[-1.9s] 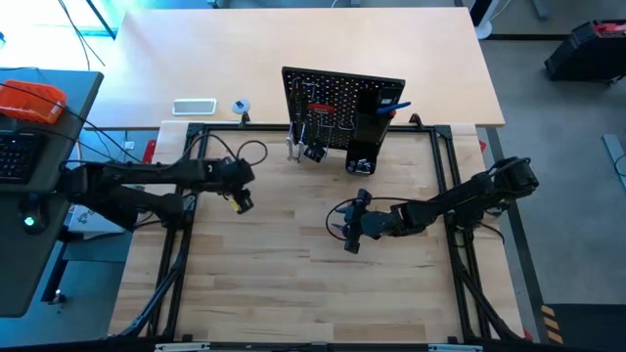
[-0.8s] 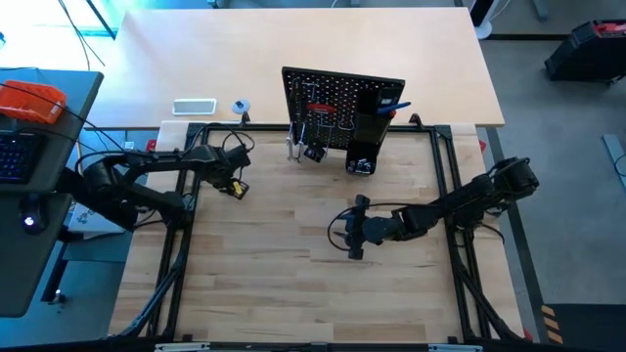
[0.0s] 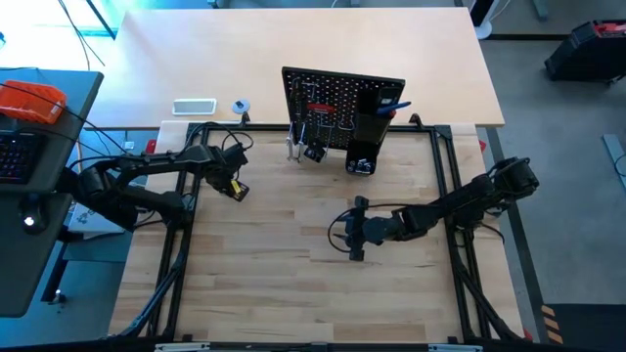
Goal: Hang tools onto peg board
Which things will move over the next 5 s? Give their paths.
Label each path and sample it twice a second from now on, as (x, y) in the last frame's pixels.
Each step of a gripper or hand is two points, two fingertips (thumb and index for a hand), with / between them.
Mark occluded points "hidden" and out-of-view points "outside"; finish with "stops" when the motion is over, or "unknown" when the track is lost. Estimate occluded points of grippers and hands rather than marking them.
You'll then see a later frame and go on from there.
small black tool: hidden hidden hidden hidden hidden hidden (313, 200) (338, 194) hidden hidden hidden
robot's left gripper: (224, 186)/(233, 191) (229, 187)/(237, 193) (231, 192)/(236, 197) (245, 195)/(245, 195) (284, 199)/(284, 199) (299, 200)/(299, 201) (315, 196)/(315, 196) (342, 190)/(342, 190) (363, 181)/(363, 181) (367, 167)/(367, 167) (363, 154)/(364, 154)
robot's right gripper: (333, 234)/(335, 221) (333, 235)/(335, 222) (334, 237)/(335, 225) (334, 239)/(335, 227) (341, 242)/(342, 229) (348, 243)/(351, 231) (358, 244)/(363, 233) (364, 246)/(369, 235) (369, 249)/(374, 238) stops

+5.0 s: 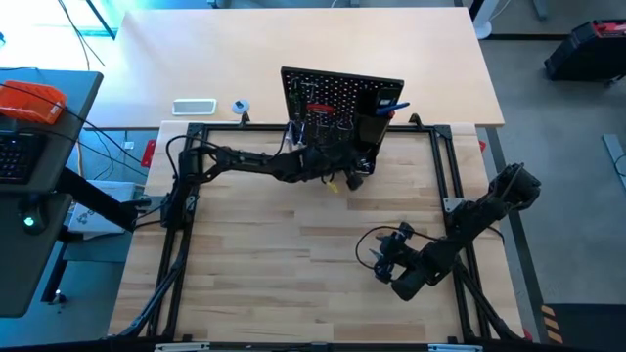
robot's left gripper: (363, 154)/(364, 154) (360, 156)/(360, 156) (358, 157)/(359, 158) (357, 154)/(360, 159) (369, 159)/(372, 166) (370, 169)/(372, 177) (348, 168)/(349, 176) (302, 169)/(304, 177) (269, 172)/(270, 181) (257, 163)/(259, 170) (258, 164)/(260, 170)
robot's right gripper: (370, 249)/(376, 238) (369, 249)/(375, 238) (368, 249)/(374, 238) (368, 249)/(374, 238) (368, 249)/(374, 238) (366, 245)/(372, 234) (352, 224)/(357, 211) (363, 206)/(364, 191) (386, 199)/(387, 184) (397, 193)/(399, 180) (402, 183)/(406, 170)

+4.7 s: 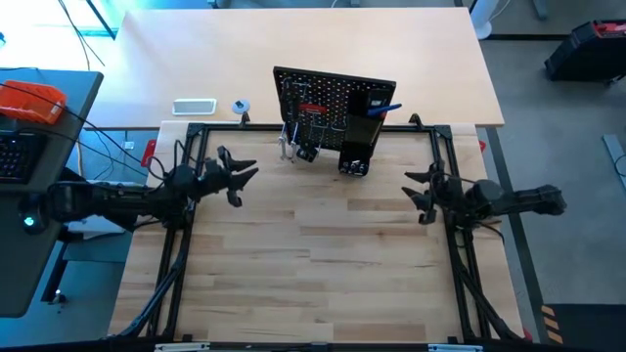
robot's left gripper: (257, 163)/(259, 169) (259, 166)/(260, 171) (253, 164)/(255, 170) (241, 169)/(243, 175) (244, 176)/(245, 181) stops
robot's right gripper: (401, 188)/(404, 175) (401, 181)/(404, 169) (399, 179)/(402, 167) (400, 175)/(404, 163) (401, 168)/(407, 158) (399, 171)/(404, 163) (403, 164)/(410, 158) stops

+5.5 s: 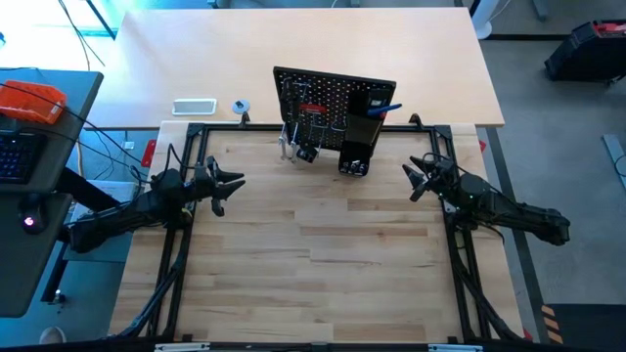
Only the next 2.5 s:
human hand: outside outside outside (0, 272)/(3, 253) (4, 226)/(17, 210) (6, 219)/(19, 200)

